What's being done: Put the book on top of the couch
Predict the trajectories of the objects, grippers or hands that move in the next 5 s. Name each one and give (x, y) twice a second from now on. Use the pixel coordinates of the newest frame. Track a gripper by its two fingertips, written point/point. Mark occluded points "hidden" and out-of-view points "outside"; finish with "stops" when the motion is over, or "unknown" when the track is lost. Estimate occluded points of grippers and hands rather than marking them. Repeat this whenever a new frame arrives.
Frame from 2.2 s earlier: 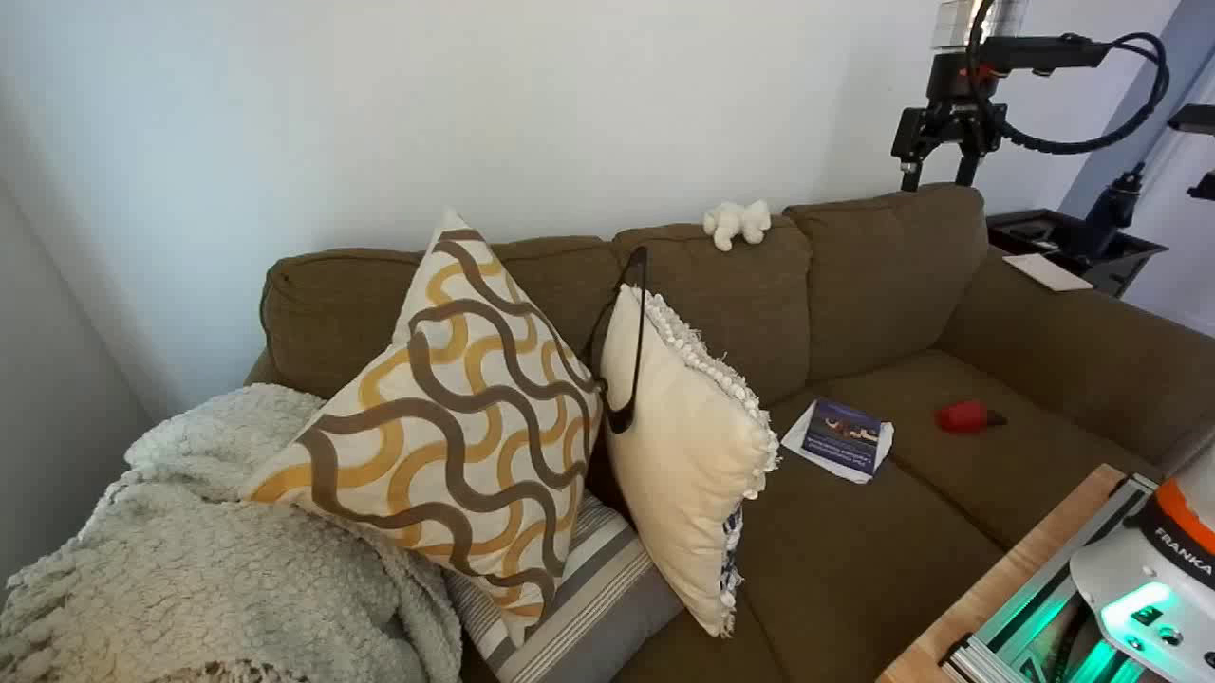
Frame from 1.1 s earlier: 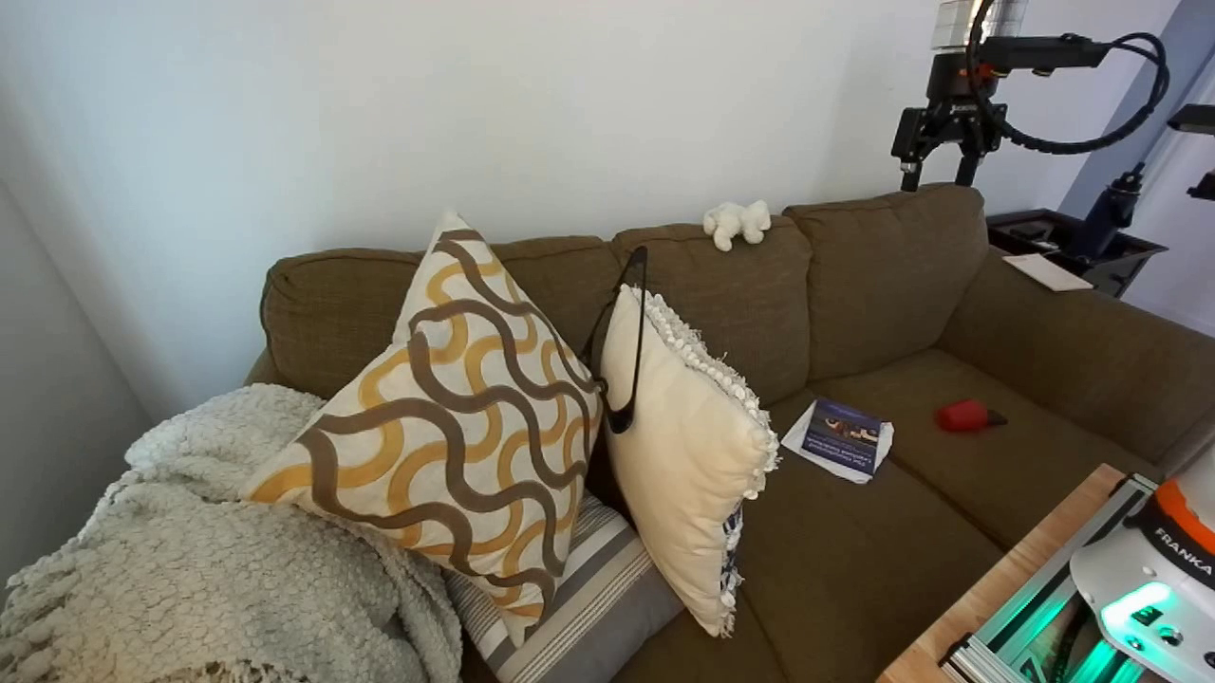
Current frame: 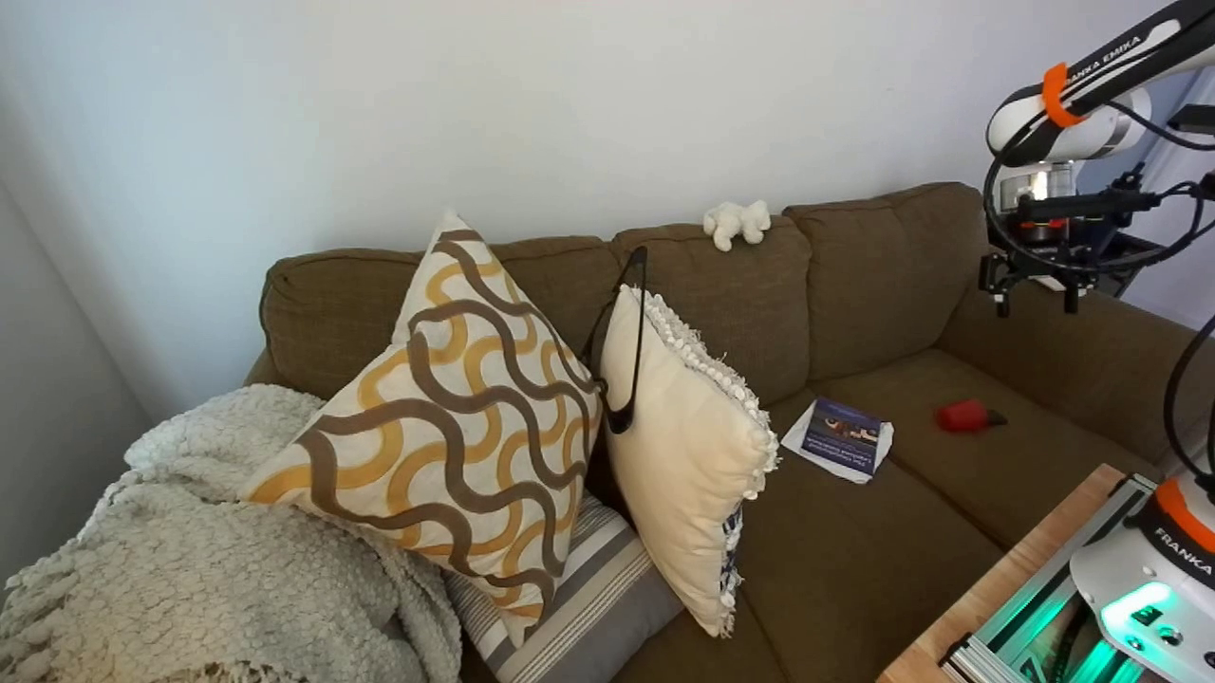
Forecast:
gripper: (1068, 312)/(1006, 317) (1067, 315)/(1005, 319) (1012, 352)/(956, 349) (1010, 393)/(956, 392) (967, 429)/(920, 413) (939, 452)/(899, 428) (933, 450)/(894, 426) (909, 440)/(877, 412) (897, 444)/(869, 413) stops

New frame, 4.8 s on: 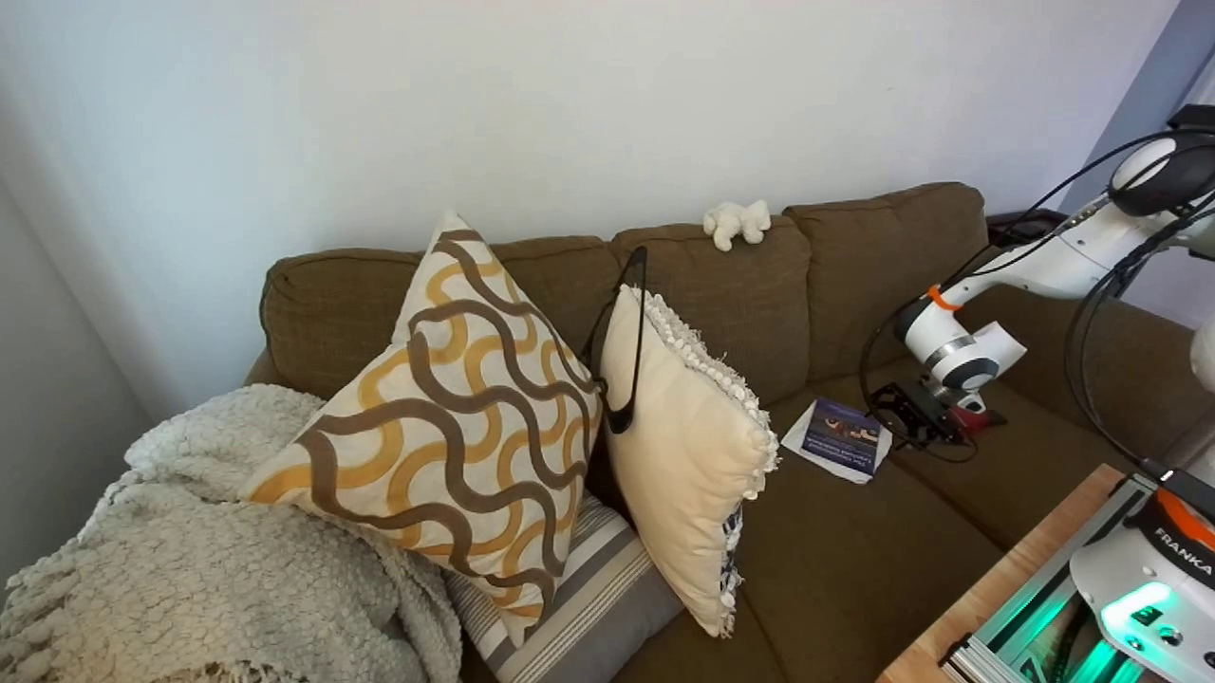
purple book: (841, 436) (841, 436) (839, 433) (832, 427) (832, 434) (832, 433) (831, 432) (828, 432) (824, 431) (819, 427) (813, 420)
gripper: (897, 448)/(869, 419) (881, 448)/(853, 421) (868, 448)/(840, 422) (864, 435)/(836, 408) (857, 439)/(831, 416) (861, 434)/(839, 414) (882, 432)/(852, 406) (871, 445)/(841, 420) (854, 448)/(826, 423) (840, 429)/(816, 402) (830, 403)/(811, 375)

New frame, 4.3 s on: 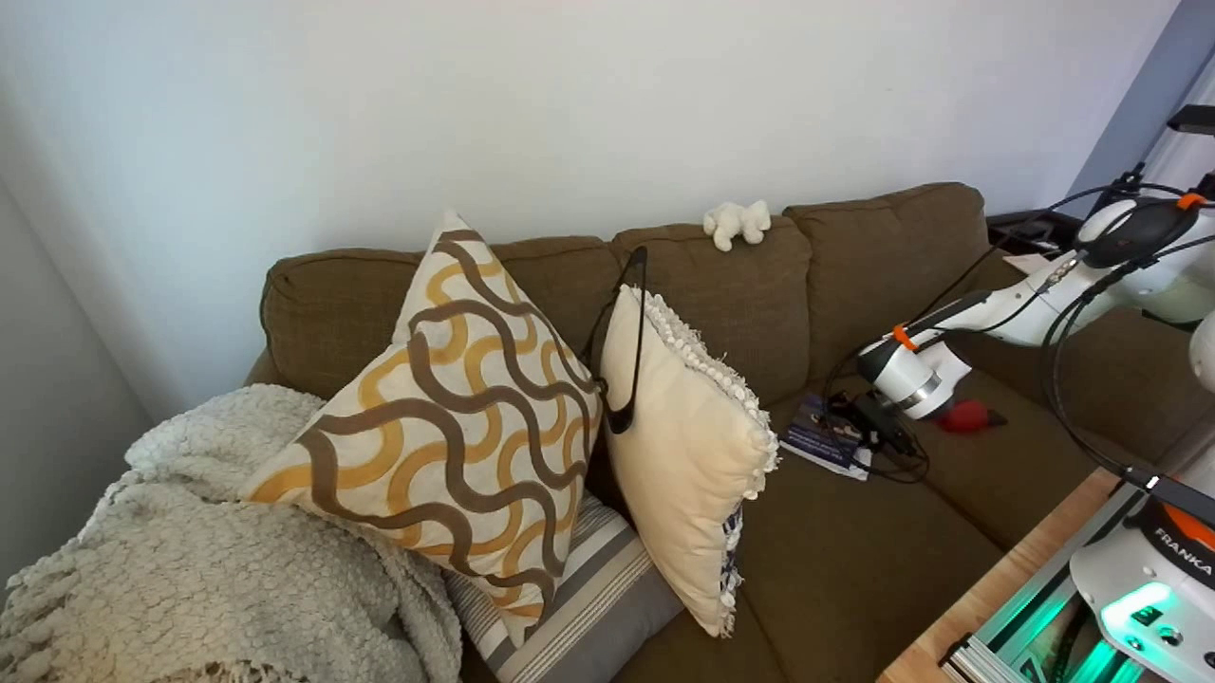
purple book: (822, 431) (816, 424) (809, 416) (803, 409) (801, 383) (803, 316) (824, 271) (838, 234) (852, 197) (859, 173) (851, 174)
gripper: (848, 448)/(821, 423) (833, 404)/(813, 376) (822, 409)/(807, 389) (813, 406)/(810, 402) (811, 389)/(809, 386) (833, 290)/(832, 286) (843, 281)/(842, 277) (870, 224)/(870, 220) (884, 181)/(885, 177) (885, 169)/(886, 164) (872, 180)/(873, 176)

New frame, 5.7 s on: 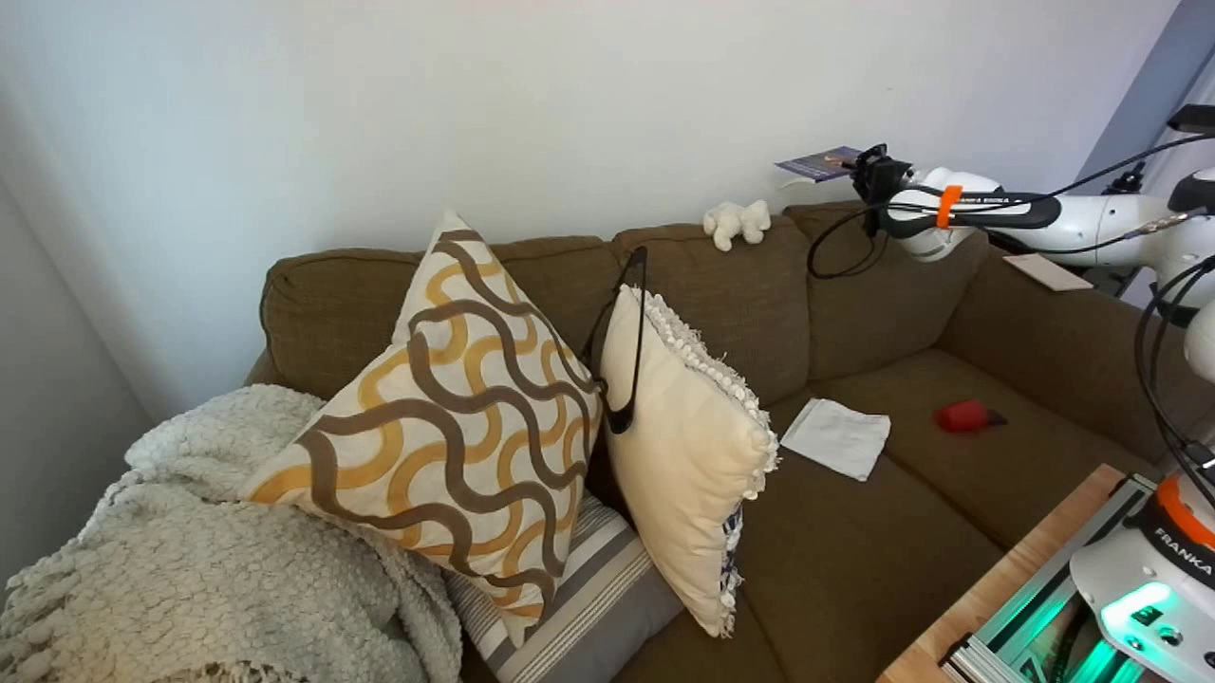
purple book: (824, 165) (817, 158) (830, 179) (830, 193) (824, 204) (821, 216) (819, 211) (832, 186) (820, 167) (813, 183) (809, 211)
gripper: (843, 169)/(844, 166) (836, 162)/(837, 158) (852, 181)/(852, 177) (840, 188)/(841, 185) (839, 200)/(839, 197) (845, 226)/(845, 214) (842, 207)/(843, 203) (852, 189)/(853, 185) (847, 160)/(848, 156) (834, 183)/(834, 179) (824, 226)/(823, 205)

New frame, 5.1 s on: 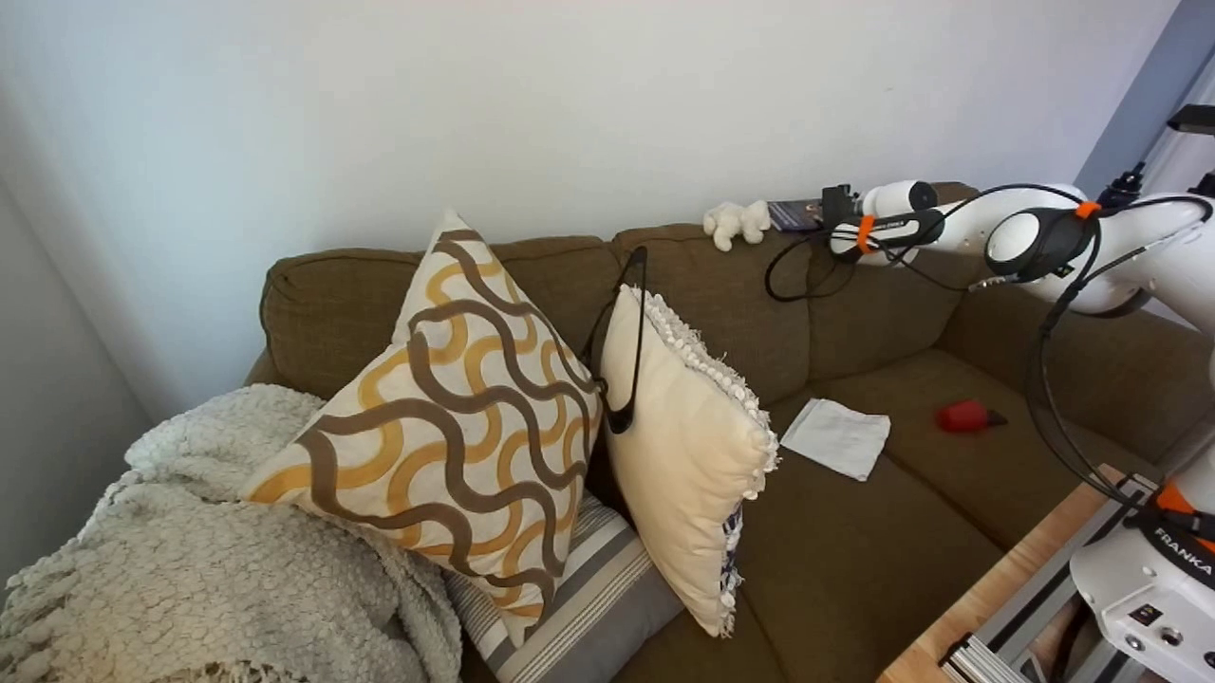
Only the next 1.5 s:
gripper: (823, 230)/(822, 207) (824, 230)/(814, 200) (825, 236)/(808, 208) (830, 200)/(814, 170)

